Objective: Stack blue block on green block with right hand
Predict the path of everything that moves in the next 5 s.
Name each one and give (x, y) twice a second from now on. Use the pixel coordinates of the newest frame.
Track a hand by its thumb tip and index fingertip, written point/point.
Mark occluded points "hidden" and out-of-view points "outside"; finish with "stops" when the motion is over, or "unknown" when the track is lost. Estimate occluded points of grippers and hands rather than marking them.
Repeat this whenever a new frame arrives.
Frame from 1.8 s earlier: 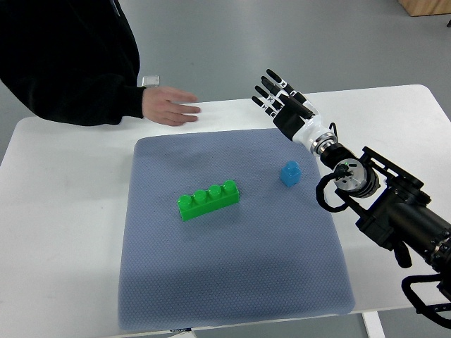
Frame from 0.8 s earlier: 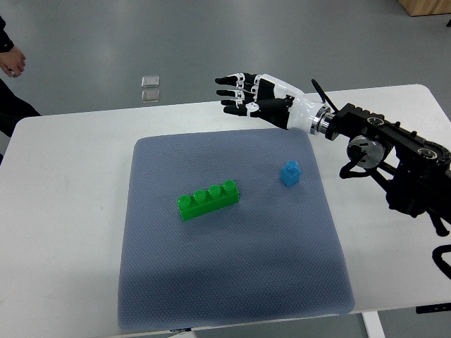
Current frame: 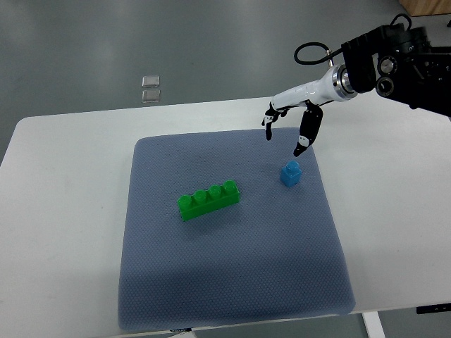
small blue block: (290, 174) (290, 174) (290, 174) (290, 174) (290, 174) (290, 174) (290, 173) (288, 173) (253, 162) (212, 164) (208, 173)
five-fingered robot hand: (295, 155)/(268, 139) (295, 167)/(271, 151) (295, 178)/(273, 162) (292, 179)/(275, 167) (291, 178)/(277, 169) (293, 178)/(278, 169) (290, 177)/(277, 170) (287, 177)/(276, 170) (253, 167)/(240, 160) (214, 170)/(198, 163) (209, 178)/(195, 171)

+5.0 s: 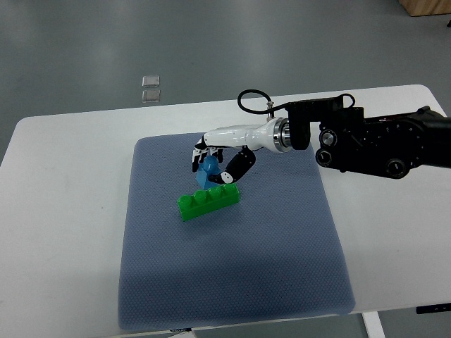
small blue block: (208, 173) (208, 179) (211, 182) (213, 182) (215, 186) (216, 189) (217, 189) (219, 188) (218, 189) stops
five-fingered robot hand: (209, 178)/(195, 171) (209, 185)/(195, 177) (210, 187)/(197, 180) (212, 187)/(199, 180) (213, 192)/(201, 185) (215, 195)/(202, 188) (216, 196)/(203, 188) (218, 196)/(206, 187) (217, 198)/(205, 189) (215, 199)/(204, 190) (215, 202)/(204, 193)

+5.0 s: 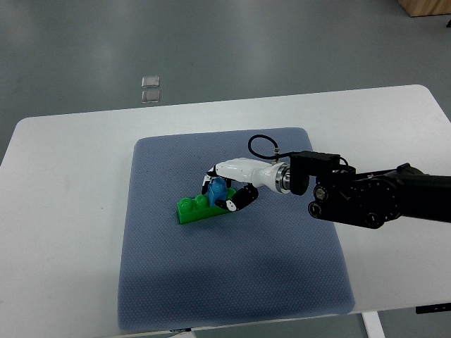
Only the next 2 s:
five-fingered robot hand: (215, 202)/(204, 193) (221, 204)/(205, 188) (227, 206)/(206, 183) (223, 189)/(201, 163) (218, 104)/(216, 71)

